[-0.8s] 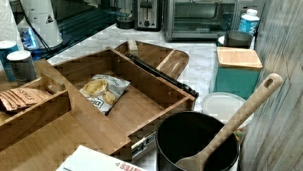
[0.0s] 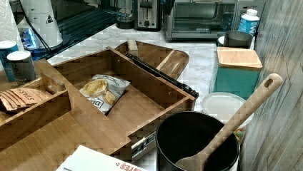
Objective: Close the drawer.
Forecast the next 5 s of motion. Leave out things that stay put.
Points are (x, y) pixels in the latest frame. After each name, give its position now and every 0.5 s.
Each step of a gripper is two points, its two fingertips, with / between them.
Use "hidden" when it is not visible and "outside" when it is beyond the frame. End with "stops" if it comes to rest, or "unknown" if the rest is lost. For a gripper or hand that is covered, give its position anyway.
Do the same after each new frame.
wooden drawer with black handle: (122, 93) (122, 93) (122, 93) (122, 93) (122, 93) (121, 93) (118, 95) (108, 100) (94, 107) (67, 120) (64, 121)
bag of potato chips: (104, 93) (104, 93) (104, 93) (104, 93) (104, 93) (102, 93) (99, 94) (89, 99) (75, 106) hidden hidden
black robot gripper: outside outside (169, 44)/(172, 45) (168, 60)/(171, 61) (167, 77)/(170, 78) (163, 77)/(167, 79) (160, 79)/(164, 80) (151, 83)/(155, 85) (138, 90)/(142, 92) (112, 100)/(115, 102) (109, 102)/(113, 104)

